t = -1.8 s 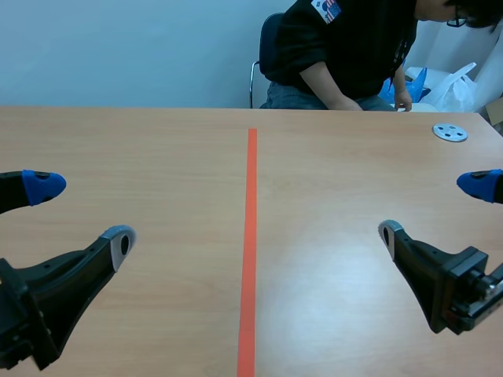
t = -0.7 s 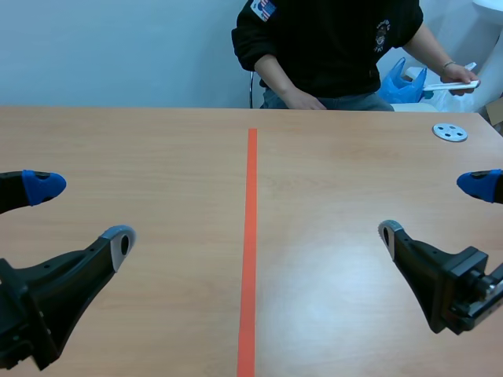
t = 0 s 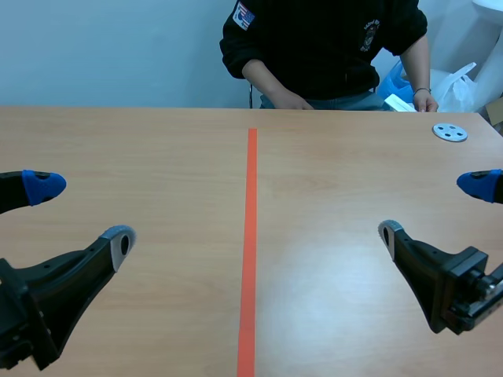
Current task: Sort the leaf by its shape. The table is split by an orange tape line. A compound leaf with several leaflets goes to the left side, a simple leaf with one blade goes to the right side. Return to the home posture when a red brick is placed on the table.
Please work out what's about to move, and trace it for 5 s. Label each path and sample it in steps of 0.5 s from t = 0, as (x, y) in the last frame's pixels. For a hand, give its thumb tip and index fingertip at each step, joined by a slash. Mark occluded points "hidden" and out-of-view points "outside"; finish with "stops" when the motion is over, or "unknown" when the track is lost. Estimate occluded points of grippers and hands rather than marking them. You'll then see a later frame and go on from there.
white card with fern leaf: hidden hidden hidden (240, 224) (247, 240) (247, 240) (247, 240) (247, 240) (249, 241) (257, 231) (306, 176)
hand on the left: (312, 108)/(306, 115) (307, 108)/(301, 115) (277, 177)/(249, 186) (264, 231)/(212, 239) (281, 204)/(219, 212) (306, 116)/(281, 125) (309, 108)/(299, 115) stops
robot's right gripper: (427, 202) (427, 202) (427, 202) (427, 202) (424, 211) (358, 234) (278, 242) (238, 230) (239, 233) (246, 231) (298, 168)

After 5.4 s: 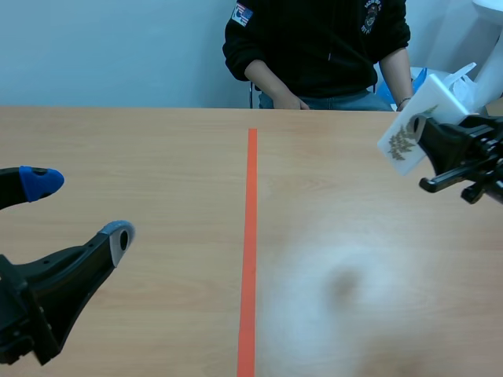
white card with fern leaf: (423, 124) (484, 141) (495, 179) (484, 190) (473, 201) (464, 210) stops
tall white card with grass spike: hidden hidden (367, 112) (366, 111) (365, 110) (365, 110) (368, 112) (366, 108) (359, 84) (316, 114) (252, 202)
hand on the left: (308, 108)/(299, 115) (332, 109)/(324, 112) (331, 109)/(323, 112) (337, 109)/(329, 113) (343, 109)/(335, 113) (347, 109)/(339, 114) (343, 110)/(336, 115) (343, 108)/(336, 114) (342, 98)/(340, 106) (313, 134)/(299, 142) (272, 220)/(233, 224)
hand on the right: outside (391, 113)/(401, 117) (375, 108)/(383, 113) (373, 105)/(381, 111) (372, 102)/(379, 110) (372, 101)/(379, 109) (376, 108)/(385, 112) (384, 104)/(390, 113) (416, 86)/(409, 114) outside outside
robot's right gripper: (420, 117) (496, 127) outside (472, 185) (470, 178) (486, 164) (452, 190) (409, 243) (387, 239) (378, 223) (378, 223)

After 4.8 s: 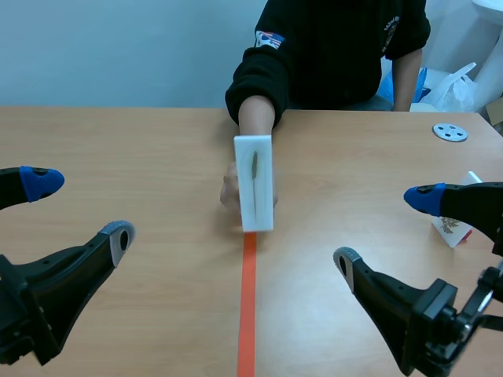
tall white card with grass spike: (255, 183) (248, 232) (248, 232) (248, 232) (248, 232) (248, 232) (248, 232) (249, 232) (224, 207) (140, 164) (57, 155)
white card with ginkgo leaf: hidden hidden hidden hidden hidden hidden (400, 102) (450, 101) (468, 118) hidden hidden
hand on the left: (275, 201)/(236, 208) (267, 248)/(229, 248) (303, 162)/(273, 171) (320, 117)/(305, 126) (324, 110)/(316, 117) (327, 110)/(319, 117) (328, 110)/(320, 117) (327, 110)/(319, 117) (326, 110)/(318, 117) stops
hand on the right: outside outside outside (429, 107)/(433, 111) (410, 105)/(415, 109) (385, 102)/(391, 105) (390, 99)/(395, 98) (435, 100)/(447, 98) (458, 112)/(474, 112) outside outside
robot's left gripper: (78, 197) (78, 197) (81, 204) (107, 229) (169, 249) (237, 233) (258, 230) (257, 229) (257, 195) (137, 152) (58, 159)

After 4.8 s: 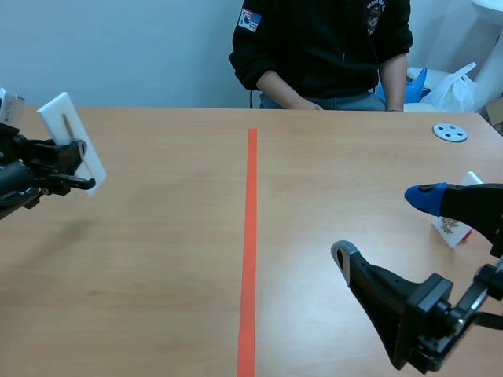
tall white card with grass spike: (72, 144) (35, 173) (33, 190) stops
white card with ginkgo leaf: hidden hidden hidden hidden hidden hidden hidden hidden (326, 116) (257, 219) (254, 243)
hand on the left: (323, 110)/(315, 117) (323, 110)/(315, 117) (323, 110)/(315, 117) (323, 110)/(315, 117) (325, 110)/(317, 117) (326, 111)/(318, 118) outside outside (333, 124)/(317, 133) (273, 218)/(227, 224) (282, 222)/(219, 232)
robot's left gripper: (80, 141) (41, 176) (38, 184) (34, 178) (18, 216) (71, 265) (108, 251) (122, 232) (124, 233) stops
robot's right gripper: (377, 220) (377, 220) (376, 221) (376, 221) (376, 221) (400, 203) (400, 204) (404, 202) stops

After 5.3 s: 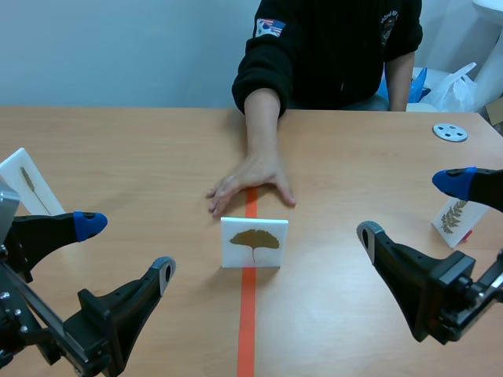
white card with ginkgo leaf: (254, 243) (254, 243) (254, 243) (254, 243) (255, 243) (255, 244) (251, 243) (236, 240) (163, 226) (104, 221) (76, 232)
hand on the left: (294, 204)/(215, 217) (322, 108)/(313, 110) (322, 109)/(314, 114) stops
robot's left gripper: (128, 235) (143, 240) (192, 254) (234, 242) (255, 235) (255, 236) (254, 238) (237, 236) (176, 213) (90, 202) (70, 236)

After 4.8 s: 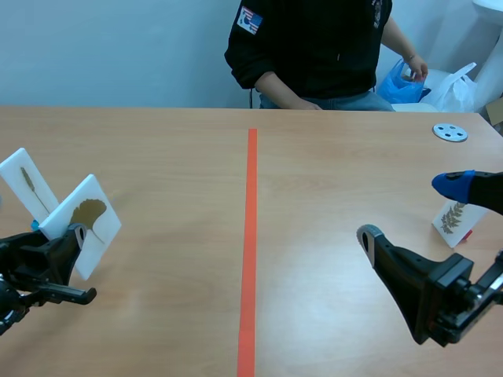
white card with ginkgo leaf: (80, 227) (69, 240) (54, 248) (59, 251) stops
small white card with maple leaf: hidden hidden hidden hidden hidden (418, 101) (413, 103) (378, 105) (339, 127) (296, 180) (252, 232)
hand on the left: (322, 110)/(314, 117) (325, 110)/(317, 117) (326, 110)/(318, 117) (327, 110)/(319, 117) (327, 110)/(319, 117) (331, 110)/(323, 116) (341, 109)/(333, 112) (346, 108)/(340, 111) (338, 127)/(322, 132) (313, 178)/(267, 184) (288, 229)/(213, 236)
hand on the right: (412, 77)/(418, 81) (391, 99)/(397, 104) (395, 104)/(401, 110) (400, 110)/(408, 113) (405, 111)/(414, 112) (417, 98)/(422, 98) (414, 93)/(418, 105) (383, 97)/(388, 108) (364, 99)/(369, 109) outside outside
robot's left gripper: (75, 225) (68, 239) (54, 246) (49, 234) (50, 200) (78, 253) (102, 237) (103, 221) (107, 220) stops
robot's right gripper: (404, 205) (404, 205) (404, 205) (404, 205) (404, 205) (415, 202) (420, 200) stops

